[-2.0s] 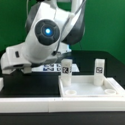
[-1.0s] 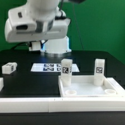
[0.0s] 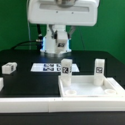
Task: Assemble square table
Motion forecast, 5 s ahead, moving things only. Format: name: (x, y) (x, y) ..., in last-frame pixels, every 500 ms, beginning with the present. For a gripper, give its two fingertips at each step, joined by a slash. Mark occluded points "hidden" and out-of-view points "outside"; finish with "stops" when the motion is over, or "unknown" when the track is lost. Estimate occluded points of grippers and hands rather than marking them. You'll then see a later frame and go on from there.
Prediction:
white table leg with tags: (61, 42) (90, 38) (94, 41) (112, 58) (112, 61) (110, 67) (112, 74) (113, 76) (114, 79) (112, 80) (112, 80)
gripper: (54, 40)/(64, 40) (87, 32)/(97, 33) (89, 34)/(100, 34) (110, 52)/(120, 52) (108, 54)/(118, 54) (104, 60)/(115, 60) (108, 67)/(118, 67) (109, 69)/(119, 69) (109, 73)/(119, 73) (106, 73)/(123, 73) (103, 73)/outside

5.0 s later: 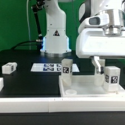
gripper: (103, 73)/outside (103, 74)/(124, 74) (98, 73)/(120, 73) (102, 77)/(124, 77) (106, 78)/(124, 78) (109, 77)/(120, 78) (108, 78)/(116, 81) (106, 78)/(113, 81) (106, 78)/outside (101, 79)/outside (106, 79)/outside

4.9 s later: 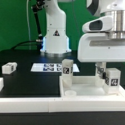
white table leg with tags: (112, 82) (113, 82) (111, 82) (113, 82) (113, 82) (113, 82) (112, 82) (109, 82) (111, 82) (112, 83) (112, 83)
gripper: (106, 79)/outside (108, 79)/(120, 80) (105, 79)/(112, 81) (107, 78)/(111, 80) (100, 78)/(118, 81) (99, 77)/(124, 78) (97, 78)/(122, 77) (104, 78)/(115, 78) (106, 77)/(115, 79) (111, 77)/(114, 80) (106, 75)/(121, 82)

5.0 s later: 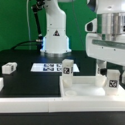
white table leg with tags: (112, 83) (113, 83) (113, 83) (112, 83) (112, 82) (112, 83) (111, 83) (111, 83) (111, 83) (110, 82) (105, 82)
white square tabletop: (90, 88) (90, 88) (90, 88) (90, 88) (90, 88) (90, 87) (89, 88) (89, 88) (89, 88) (88, 87) (84, 86)
gripper: (106, 75)/(121, 82) (101, 77)/(124, 81) (101, 79)/(122, 81) (106, 79)/(117, 81) (110, 78)/(117, 81) (113, 78)/(114, 82) (110, 77)/(113, 83) (104, 77)/(122, 83) (101, 79)/outside (105, 79)/(117, 82) (99, 79)/(111, 82)

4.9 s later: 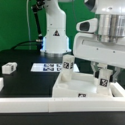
white table leg with tags: (104, 82) (106, 82) (107, 82) stops
white square tabletop: (84, 86) (85, 87) (86, 87) stops
gripper: (100, 79)/(111, 82) (99, 79)/(110, 82) (93, 71)/(116, 75) (82, 62)/(105, 65) (81, 62)/(104, 66) (54, 53)/(74, 55) (52, 53)/(72, 55) (29, 57)/(47, 58) (24, 59)/(42, 60) (15, 63)/(31, 64) (6, 63)/(21, 65)

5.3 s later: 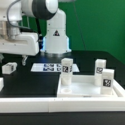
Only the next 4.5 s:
white table leg with tags: (10, 68) (10, 68) (10, 68) (10, 68) (10, 68) (9, 68) (9, 64) (11, 56) (15, 52) (16, 51)
gripper: (3, 63)/(19, 65) outside/(13, 64) outside/(14, 65) outside/(14, 66) (1, 67)/(14, 68) (4, 67)/(10, 68) (4, 67)/(10, 67) (7, 53)/(14, 53) (9, 52)/(17, 52) (13, 49)/(22, 49)

